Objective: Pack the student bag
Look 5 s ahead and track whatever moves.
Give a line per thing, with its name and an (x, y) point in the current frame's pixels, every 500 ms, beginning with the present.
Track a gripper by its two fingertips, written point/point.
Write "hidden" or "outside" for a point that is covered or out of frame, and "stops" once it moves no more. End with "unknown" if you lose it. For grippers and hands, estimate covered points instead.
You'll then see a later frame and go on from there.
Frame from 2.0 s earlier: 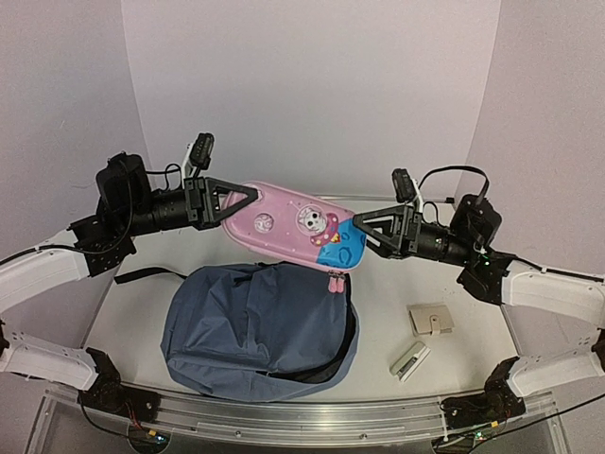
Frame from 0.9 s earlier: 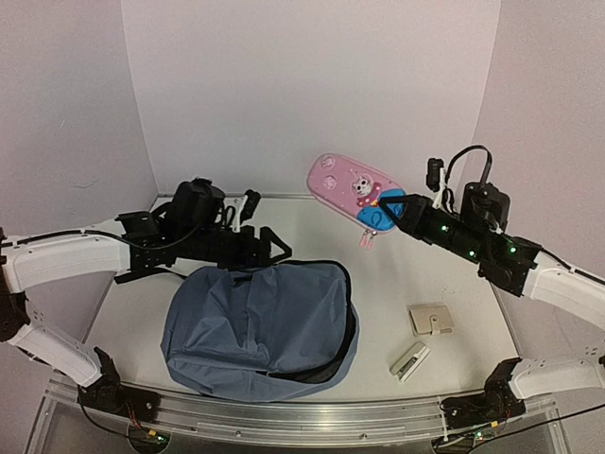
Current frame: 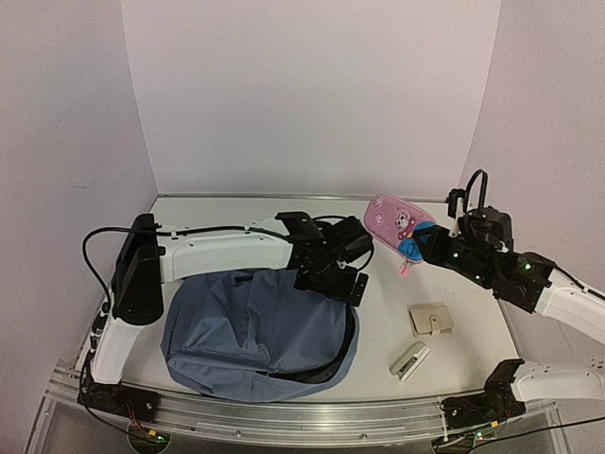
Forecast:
pink and blue pencil case: (400, 229) (401, 231) (389, 234) (346, 249) (308, 272) (271, 294) (253, 308) (255, 312) hidden hidden hidden
robot's left gripper: (315, 286)/(355, 297) (301, 280)/(331, 291) (297, 273)/(298, 273) (260, 243)/(261, 243) stops
robot's right gripper: (417, 235)/(423, 237) (417, 237)/(423, 239) (407, 239)/(413, 241) (382, 258)/(386, 260) (364, 279)/(367, 282) (305, 301)/(310, 303) (267, 299)/(284, 306) (279, 307)/(295, 312) (255, 304)/(267, 308) (271, 308)/(290, 313) (264, 312)/(270, 314)

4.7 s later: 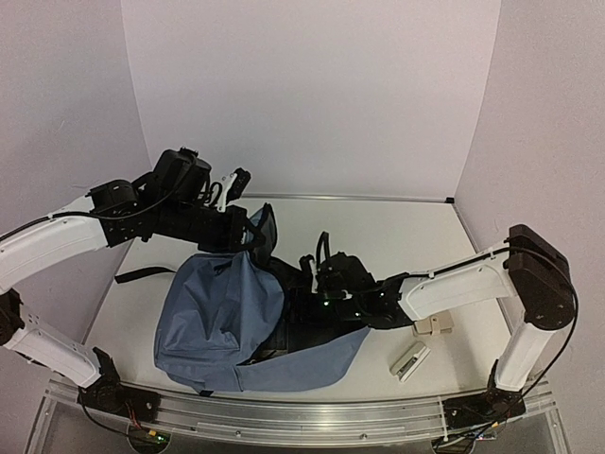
blue backpack: (256, 322) (252, 322) (249, 323) (249, 325) (248, 327) (248, 327) (248, 327) (248, 327) (248, 327) (248, 321) (252, 310)
robot's left gripper: (263, 241)/(264, 241) (262, 243)/(263, 243) (279, 250)/(279, 250) (297, 262)/(329, 263) (189, 267)/(224, 252) (181, 296)/(212, 284) (192, 297)/(201, 294) (196, 295)/(196, 295) (196, 295)/(196, 295) (194, 285)/(194, 285) (200, 262)/(200, 262)
robot's right gripper: (274, 309)/(287, 313) (258, 312)/(263, 315) (295, 283)/(311, 291) (329, 272)/(351, 275) (268, 358)/(290, 350) (252, 387)/(271, 381) (245, 387)/(257, 384) (245, 385)/(253, 384) (249, 384)/(251, 384) (252, 372)/(252, 372) (263, 358)/(263, 358)

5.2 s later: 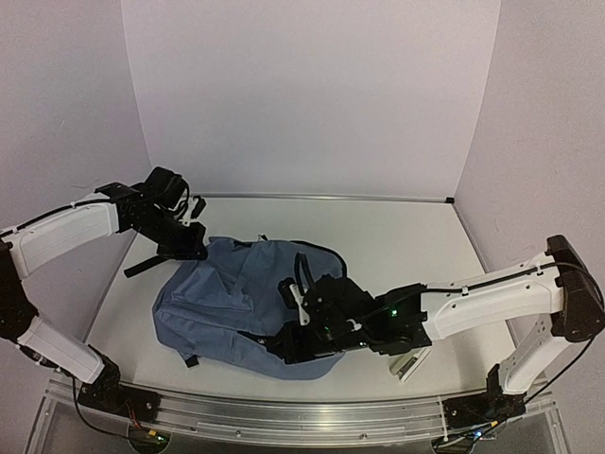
blue backpack: (253, 305) (266, 288) (265, 290) (265, 290) (265, 291) (263, 291) (256, 285) (254, 270) (255, 267) (258, 266) (261, 267)
robot's left gripper: (205, 255)/(205, 255) (218, 228)/(222, 228) (168, 252)/(197, 234) (159, 301)/(183, 281) (171, 296)/(182, 284) (177, 289)/(178, 289) (163, 270)/(164, 269) (173, 239)/(174, 239) (163, 223)/(181, 209) (184, 269)/(202, 251) (207, 284)/(221, 272)
robot's right gripper: (270, 349)/(270, 349) (292, 333)/(292, 333) (292, 330)/(292, 330) (291, 329)/(291, 329) (289, 331)/(289, 331) (289, 329)/(289, 329) (293, 320)/(293, 320) (298, 313)/(298, 313) (300, 306)/(300, 306) (284, 311)/(284, 311) (284, 313)/(284, 313)

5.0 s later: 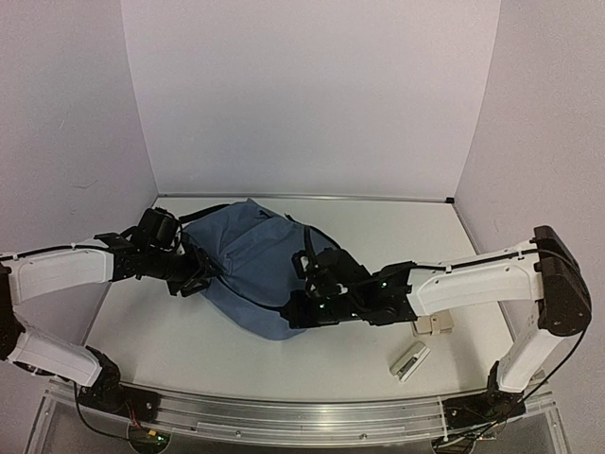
robot's left gripper: (207, 284)/(221, 272) (214, 277)/(219, 271) (215, 276)/(215, 276) (196, 280)/(202, 275) (208, 286)/(228, 267) (213, 283)/(233, 267) (221, 280)/(224, 278) (206, 276)/(207, 275) (191, 275)/(191, 274) (194, 257)/(214, 251) (263, 289)/(280, 299)
robot's right gripper: (284, 313)/(284, 313) (288, 314)/(288, 314) (294, 313)/(294, 313) (322, 296)/(322, 296) (313, 301)/(313, 301) (310, 302)/(310, 302) (310, 307)/(310, 307) (319, 298)/(319, 298) (309, 285)/(309, 285) (296, 313)/(296, 313) (306, 325)/(306, 325)

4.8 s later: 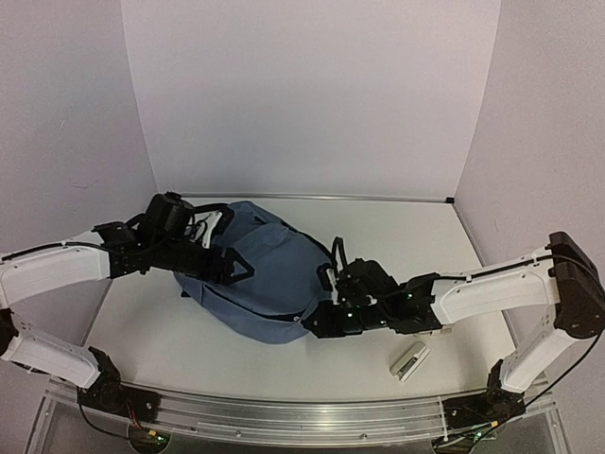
robot's left gripper: (234, 269)/(253, 272) (272, 303)/(289, 318) (273, 299)/(291, 316) (279, 306)/(290, 317) (286, 312)/(287, 313) (283, 314)/(284, 315) (275, 320)/(276, 321) (286, 288)/(304, 300) (315, 283)/(335, 298) (327, 283)/(333, 288) (329, 293)/(329, 293)
robot's right gripper: (306, 325)/(306, 325) (307, 325)/(307, 325) (308, 324)/(308, 324) (309, 324)/(309, 324) (313, 313)/(313, 313) (335, 300)/(335, 300) (349, 277)/(349, 277) (345, 270)/(345, 270) (346, 272)/(346, 272) (348, 274)/(348, 274) (353, 271)/(353, 271)

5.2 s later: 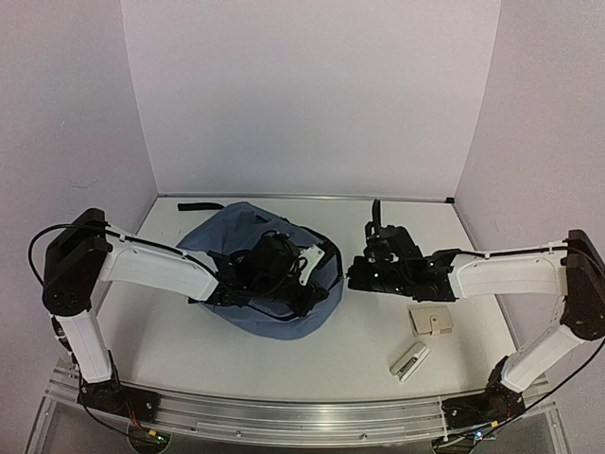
blue backpack: (261, 270) (255, 276) (251, 282) (247, 284) (247, 285) (247, 285) (245, 287) (244, 290) stops
robot's left gripper: (326, 296)/(326, 296) (309, 323)/(309, 323) (280, 342)/(281, 342) (266, 335)/(280, 345) (295, 297)/(320, 315) (305, 303)/(318, 312) (308, 308)/(309, 308) (295, 315)/(295, 315) (291, 328)/(292, 328) (291, 327)/(291, 328) (279, 285)/(305, 294)
robot's right gripper: (353, 271)/(353, 271) (349, 270)/(349, 270) (331, 263)/(331, 263) (319, 260)/(319, 260) (319, 261)/(319, 261) (320, 260)/(320, 260) (320, 260)/(320, 260) (315, 262)/(315, 262) (306, 262)/(306, 262) (298, 263)/(298, 263) (313, 216)/(344, 225)

